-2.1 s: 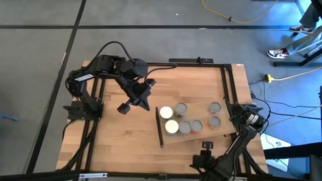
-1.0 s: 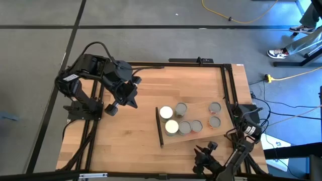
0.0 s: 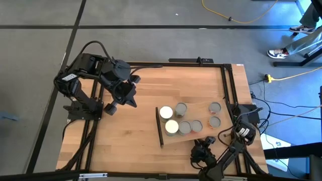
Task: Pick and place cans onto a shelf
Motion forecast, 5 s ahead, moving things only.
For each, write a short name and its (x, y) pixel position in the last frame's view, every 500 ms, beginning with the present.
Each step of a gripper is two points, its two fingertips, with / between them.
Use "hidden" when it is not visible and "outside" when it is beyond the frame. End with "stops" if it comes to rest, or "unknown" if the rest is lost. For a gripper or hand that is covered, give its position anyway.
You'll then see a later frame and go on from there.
orange patterned can: hidden hidden hidden hidden (185, 148) (183, 164) (184, 158) (186, 122) (187, 93) (194, 91) (195, 95)
red and white can: (214, 108) (213, 106) (211, 103) (211, 103) (211, 103) (211, 103) (211, 103) hidden (211, 103) stops
robot's left gripper: (136, 107)/(136, 107) (136, 106)/(136, 106) (136, 105)/(136, 105) (137, 105)/(137, 105) (137, 105)/(137, 105) (137, 106)/(137, 106) (128, 107)/(128, 107) (125, 105)/(125, 105) (122, 100)/(122, 100) (125, 95)/(125, 95) (125, 94)/(125, 94)
robot's right gripper: (195, 139)/(197, 137) (193, 137)/(195, 135) (193, 134)/(194, 132) (192, 135)/(192, 135) (192, 143)/(192, 143) (190, 164)/(190, 163) (192, 159)/(192, 159) (196, 125)/(196, 125) (195, 93)/(195, 93) (203, 90)/(203, 90) (202, 96)/(202, 96)

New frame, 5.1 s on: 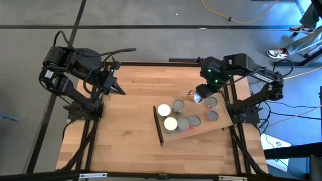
orange patterned can: (195, 97) (198, 102) (200, 104) (197, 105) stops
robot's right gripper: (202, 96)/(202, 96) (205, 101)/(205, 101) (206, 103)/(206, 103) (203, 104)/(203, 104) (203, 104)/(203, 104) (201, 104)/(202, 104) (201, 105)/(202, 104) (201, 104)/(202, 104) (202, 104)/(202, 104) (201, 104)/(203, 104) (202, 99)/(204, 98)

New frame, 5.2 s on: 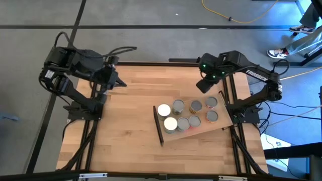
orange patterned can: (195, 107) (195, 107) (195, 107) (199, 112) (200, 118) (200, 123) (200, 125) (199, 127) (199, 127) (200, 127) (200, 129)
wooden shelf with black ends: (193, 119) (193, 119) (193, 119) (196, 123) (197, 128) (197, 131) (196, 133) (196, 134) (196, 134) (197, 134) (197, 136)
dark can with shiny lid: (164, 112) (164, 112) (164, 112) (167, 114) (168, 116) (168, 117) (168, 118) (168, 118) (168, 118) (168, 119) (168, 123)
pale can with shiny lid: (170, 125) (170, 125) (170, 125) (171, 127) (171, 130) (170, 132) (170, 133) (170, 133) (170, 133) (170, 134) (170, 138)
grey-lidded can: (178, 107) (178, 107) (178, 107) (182, 110) (183, 114) (183, 116) (183, 118) (184, 119) (184, 119) (184, 119) (183, 122)
grey-lidded can: (183, 125) (183, 125) (183, 125) (184, 128) (184, 132) (183, 135) (182, 136) (182, 137) (182, 137) (183, 138) (184, 141)
pink can: (194, 122) (194, 122) (194, 122) (196, 127) (196, 133) (195, 136) (195, 137) (195, 138) (195, 138) (195, 139) (196, 142)
red and white can: (211, 103) (211, 103) (211, 103) (216, 110) (218, 117) (219, 121) (219, 124) (219, 125) stops
short orange can: (211, 117) (211, 117) (211, 117) (214, 124) (215, 131) (215, 136) (214, 138) (214, 140) stops
robot's left gripper: (126, 87)/(126, 87) (138, 83)/(138, 83) (141, 82)/(141, 82) (141, 82)/(141, 82) (141, 84)/(141, 84) (141, 84)/(141, 84) (142, 85)/(142, 85) (154, 96)/(154, 96) (160, 101)/(160, 101) (163, 112)/(163, 112) (162, 123)/(162, 123)
robot's right gripper: (204, 87)/(205, 86) (208, 84)/(208, 84) (211, 95)/(211, 95) (214, 103)/(214, 102) (214, 110)/(214, 110) (214, 116)/(214, 116) (213, 109)/(213, 109) (206, 96)/(206, 96) (207, 88)/(207, 88) stops

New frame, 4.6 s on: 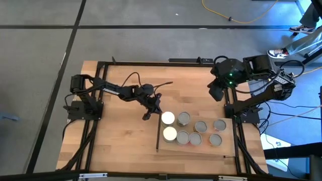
orange patterned can: (200, 127) (200, 130) (201, 132) (201, 134) (201, 134) (201, 134) (202, 137) stops
wooden shelf with black ends: (197, 134) (197, 137) (198, 139) (199, 141) (199, 141) (199, 141) (199, 144) stops
dark can with shiny lid: (168, 119) (168, 124) (168, 128) (168, 131) stops
pale can with shiny lid: (170, 134) (171, 139) (172, 144) (173, 147) stops
grey-lidded can: (184, 119) (183, 123) (183, 126) (183, 128) (183, 128) (183, 128) (185, 130) stops
grey-lidded can: (183, 138) (184, 142) (185, 146) (186, 148) (186, 148) (186, 148) (186, 150) stops
pink can: (195, 139) (196, 142) (198, 145) (198, 147) (198, 147) (198, 147) (199, 150) stops
red and white can: (219, 126) (219, 126) (219, 127) (219, 128) (219, 128) (219, 128) (221, 133) stops
short orange can: (215, 140) (216, 142) (217, 143) (217, 144) (217, 144) (217, 144) (219, 148) stops
robot's left gripper: (163, 115)/(163, 115) (162, 125)/(162, 125) (161, 122)/(161, 122) (158, 111)/(158, 111) (153, 99)/(153, 99) (152, 99)/(152, 99) (152, 99)/(152, 99) (151, 98)/(151, 98) (135, 86)/(135, 86) (120, 78)/(120, 78) (98, 77)/(98, 77)
robot's right gripper: (208, 87)/(208, 87) (208, 88)/(208, 88) (210, 92)/(211, 92) (222, 105)/(222, 105) (224, 115)/(224, 114) (225, 120)/(225, 120) (226, 125)/(226, 125) (222, 121)/(222, 121) (215, 97)/(215, 97) (218, 81)/(218, 81) (240, 73)/(240, 73)

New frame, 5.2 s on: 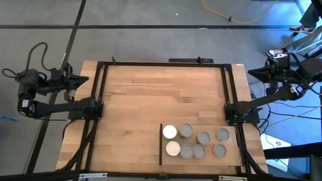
robot's left gripper: (91, 77)/(91, 77) (77, 83)/(77, 83) (89, 88)/(89, 88) (112, 97)/(112, 97) (125, 97)/(125, 97) (127, 97)/(127, 97) stops
robot's right gripper: (246, 73)/(246, 72) (247, 78)/(247, 78) (240, 89)/(240, 88) (222, 101)/(222, 101) (214, 109)/(214, 109) (208, 112)/(208, 112) (205, 115)/(205, 114) stops

